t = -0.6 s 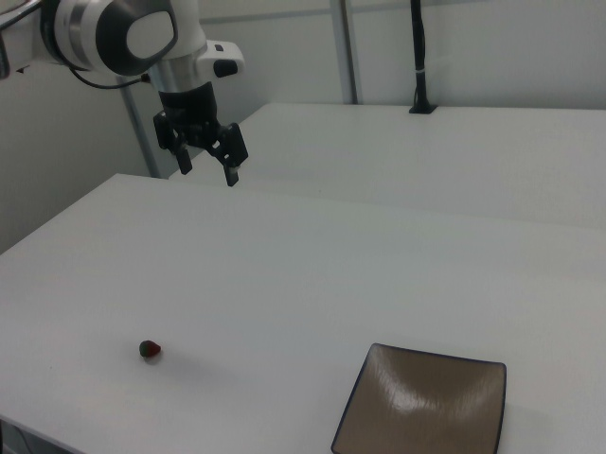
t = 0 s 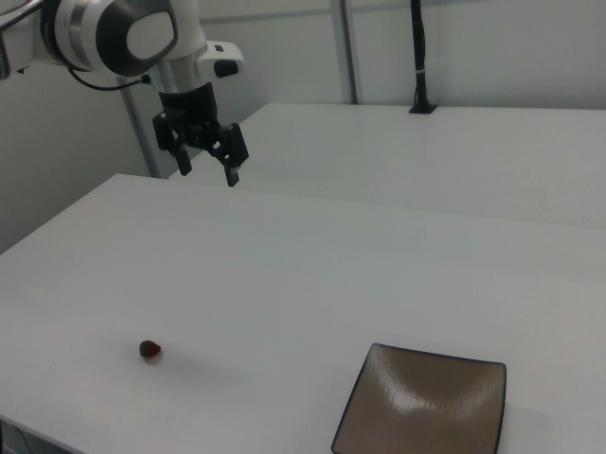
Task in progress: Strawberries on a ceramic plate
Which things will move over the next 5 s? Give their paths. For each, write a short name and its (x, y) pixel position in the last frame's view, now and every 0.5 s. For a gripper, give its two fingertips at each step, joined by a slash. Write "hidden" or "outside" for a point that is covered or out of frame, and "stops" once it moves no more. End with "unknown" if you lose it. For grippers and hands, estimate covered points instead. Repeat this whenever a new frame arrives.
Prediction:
red strawberry: (150, 349) (150, 349) (150, 349) (150, 349) (150, 349) (150, 349) (150, 349) (150, 349) (150, 349) (159, 340) (171, 330)
gripper: (233, 184)/(190, 174) (224, 193)/(178, 189) (211, 200)/(163, 200) (162, 210)/(116, 212) (121, 239)/(76, 240) (127, 272)/(83, 273) (141, 306)/(98, 306) (160, 326)/(119, 327) (169, 341)/(133, 343) (164, 348)/(143, 350) (165, 348)/(149, 350)

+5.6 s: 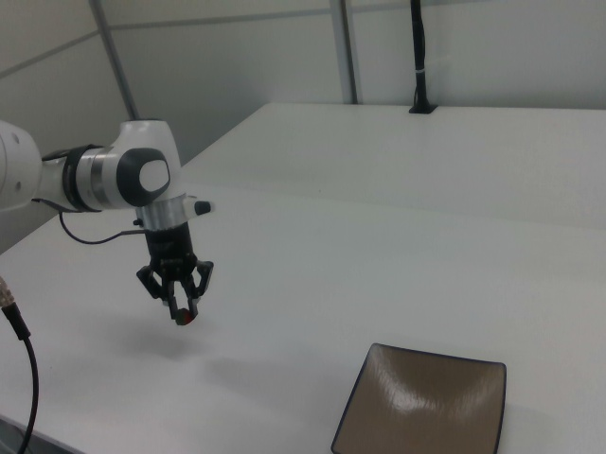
red strawberry: (185, 317) (230, 312) (278, 310) (331, 325) (366, 353) (402, 381) (420, 402) (434, 420) (442, 430) stops
gripper: (193, 318)/(177, 319) (226, 302)/(208, 302) (290, 313)/(270, 312) (344, 323)/(324, 322) (374, 343)/(354, 342) (417, 380)/(396, 379) (432, 394)/(404, 393) (442, 379)/(382, 376) (380, 303)/(320, 296) (302, 217)/(252, 208) (250, 192)/(205, 184)

